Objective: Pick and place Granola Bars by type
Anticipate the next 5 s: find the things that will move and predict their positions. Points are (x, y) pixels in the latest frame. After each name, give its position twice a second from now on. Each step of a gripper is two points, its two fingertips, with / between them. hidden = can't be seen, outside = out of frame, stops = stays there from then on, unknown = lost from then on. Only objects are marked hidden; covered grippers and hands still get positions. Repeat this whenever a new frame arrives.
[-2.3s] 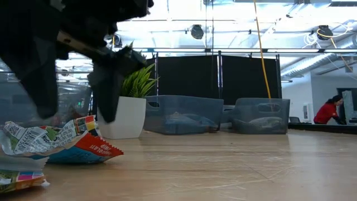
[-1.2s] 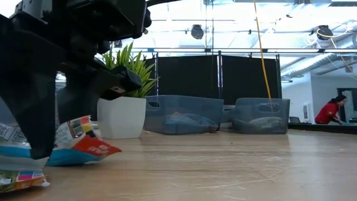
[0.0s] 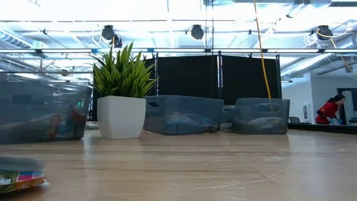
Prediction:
blue and red granola bar: hidden (32, 4) (33, 40) (27, 77) (18, 106) (16, 113) stops
robot's left gripper: outside outside (45, 51)/(44, 51) (39, 81)/(39, 81) (25, 116)/(24, 116) (26, 118)/(12, 115) (43, 105)/(11, 94) (48, 93)/(12, 78) (93, 43)/(90, 31) (103, 19)/(115, 14) (99, 64)/(110, 65)

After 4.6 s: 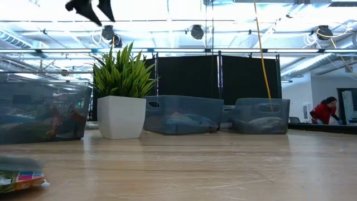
white and yellow granola bar: (94, 125) (94, 125) (94, 125) (94, 125) (94, 125) (95, 124) hidden (131, 37) hidden hidden hidden
robot's left gripper: (101, 26)/(113, 22) (97, 76)/(108, 77) (87, 111)/(99, 113) (80, 123)/(92, 124) (83, 124)/(93, 124) (89, 124)/(91, 124) (106, 103)/(107, 103) (132, 35)/(133, 34) outside outside outside

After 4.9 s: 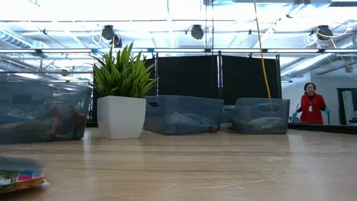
white and yellow granola bar: hidden hidden hidden hidden (215, 1) (224, 25) (237, 63) (247, 100) (253, 112) (255, 115) (257, 116)
robot's left gripper: outside outside outside outside outside (156, 1)/outside outside (133, 7)/outside (133, 4)/outside outside (125, 11)/outside
robot's right gripper: outside outside outside outside outside (218, 17)/(218, 17) (226, 58)/(226, 58) (236, 98)/(236, 98) (245, 112)/(244, 112) (243, 108)/(242, 108) (235, 77)/(234, 79)

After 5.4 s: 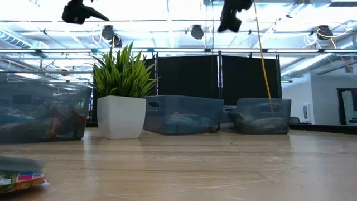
robot's left gripper: (108, 20)/outside outside outside outside outside outside outside outside outside outside outside
robot's right gripper: (221, 17)/(218, 32) outside/(216, 3) outside/(217, 3) outside/(217, 3) outside/(215, 1) outside/(215, 1) stops

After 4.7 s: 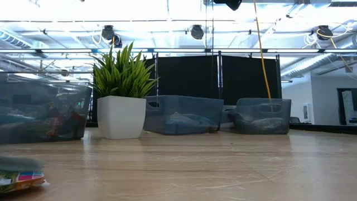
silver-white granola bar: hidden hidden hidden hidden hidden hidden hidden hidden hidden (220, 27) (231, 66)
robot's right gripper: outside/(214, 1) outside outside outside outside outside outside outside outside (213, 17)/(213, 17) (216, 55)/(216, 55)

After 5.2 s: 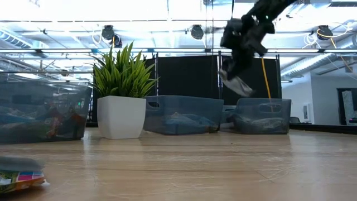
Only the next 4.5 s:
silver-white granola bar: (236, 84) (243, 107) hidden hidden hidden hidden hidden hidden hidden hidden
robot's left gripper: outside outside outside outside outside outside outside outside (98, 13)/outside (96, 14)/outside
robot's right gripper: (226, 77)/(226, 77) (236, 103)/(236, 103) (234, 122)/(233, 122) (232, 114)/(226, 112) (228, 86)/(222, 83) (221, 35)/(220, 35) outside outside outside outside

